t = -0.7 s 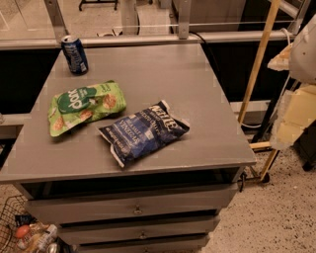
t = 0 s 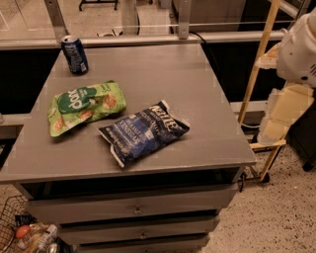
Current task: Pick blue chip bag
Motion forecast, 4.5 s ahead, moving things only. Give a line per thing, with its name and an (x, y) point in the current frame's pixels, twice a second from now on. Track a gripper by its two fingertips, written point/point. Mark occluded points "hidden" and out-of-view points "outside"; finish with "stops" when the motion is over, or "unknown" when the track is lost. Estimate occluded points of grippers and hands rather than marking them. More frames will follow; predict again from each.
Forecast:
blue chip bag: (143, 132) (143, 132) (143, 132) (143, 132) (143, 132) (143, 132) (142, 133) (142, 132) (150, 122) (158, 113)
robot gripper: (265, 143)/(256, 64) (248, 143)/(241, 68) (231, 142)/(225, 72) (212, 142)/(206, 77) (196, 143)/(188, 83) (185, 149)/(178, 92) (176, 145)/(172, 108) (171, 133)/(171, 119) (177, 110)/(178, 102) (183, 96)/(184, 88)

